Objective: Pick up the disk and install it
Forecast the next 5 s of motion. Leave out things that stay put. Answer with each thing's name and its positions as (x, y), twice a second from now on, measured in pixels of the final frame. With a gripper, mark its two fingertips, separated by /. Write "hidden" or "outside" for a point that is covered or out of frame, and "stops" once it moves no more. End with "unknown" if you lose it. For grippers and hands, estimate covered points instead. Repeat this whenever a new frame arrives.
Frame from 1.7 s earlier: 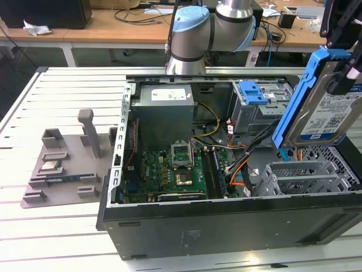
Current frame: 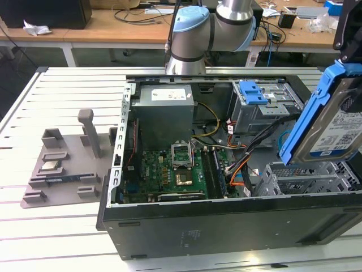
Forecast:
hard disk in blue caddy: (340, 116) (339, 118) (337, 121) (335, 123) (333, 125) (332, 127) (329, 131) (324, 137) (320, 143) (315, 149) (310, 156)
gripper: (339, 96)/(353, 110) (342, 100)/(357, 115) (341, 99)/(354, 115) (332, 107)/(342, 121) (331, 108)/(341, 122) (331, 108)/(341, 122) (326, 111)/(336, 125) (323, 118)/(332, 132) (319, 123)/(328, 137) (314, 130)/(323, 144) (310, 137)/(318, 150)

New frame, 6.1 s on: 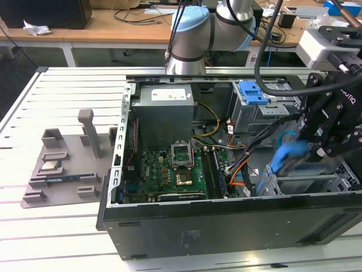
hard disk in blue caddy: (299, 171) (292, 182) stops
gripper: (305, 143)/(312, 158) (304, 142)/(313, 159) (307, 149)/(309, 153) (312, 150)/(312, 150) (317, 140)/(317, 140) (316, 133)/(316, 133) (317, 132)/(317, 132) (315, 129)/(319, 135) (312, 128)/(318, 136) (312, 130)/(317, 138) (312, 133)/(317, 141)

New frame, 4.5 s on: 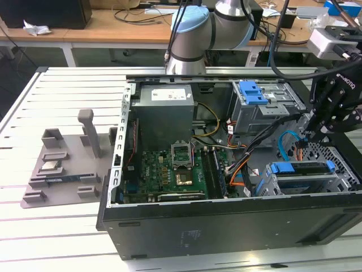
gripper: (312, 130)/(317, 138) (312, 133)/(317, 141) (313, 136)/(315, 139) (313, 136)/(315, 139) (313, 139)/(315, 141) (316, 146)/(318, 148) (319, 153)/(321, 156) (317, 156)/(319, 159) (317, 157)/(318, 160) stops

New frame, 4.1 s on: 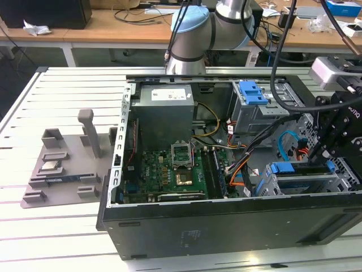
gripper: (317, 158)/(318, 161) (316, 159)/(317, 162) (315, 159)/(317, 162) (317, 154)/(321, 160) (323, 149)/(323, 149) (326, 144)/(326, 144) (327, 144)/(327, 144) (323, 138)/(331, 149) (316, 135)/(324, 146) (303, 137)/(311, 148) (301, 138)/(309, 149)

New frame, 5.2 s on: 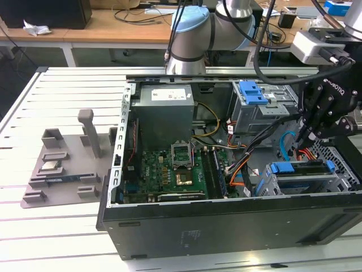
gripper: (303, 141)/(307, 146) (305, 145)/(307, 147) (308, 154)/(310, 156) (309, 156)/(311, 159) (307, 158)/(309, 161) (305, 158)/(307, 161) (305, 157)/(307, 160) (306, 156)/(308, 159) (307, 157)/(308, 160) stops

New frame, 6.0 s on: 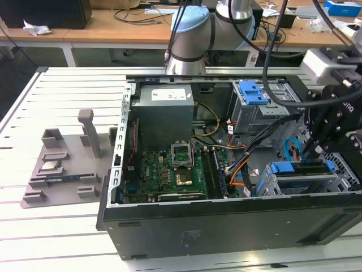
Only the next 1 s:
gripper: (307, 154)/(312, 160) (316, 145)/(316, 145) (320, 139)/(320, 139)

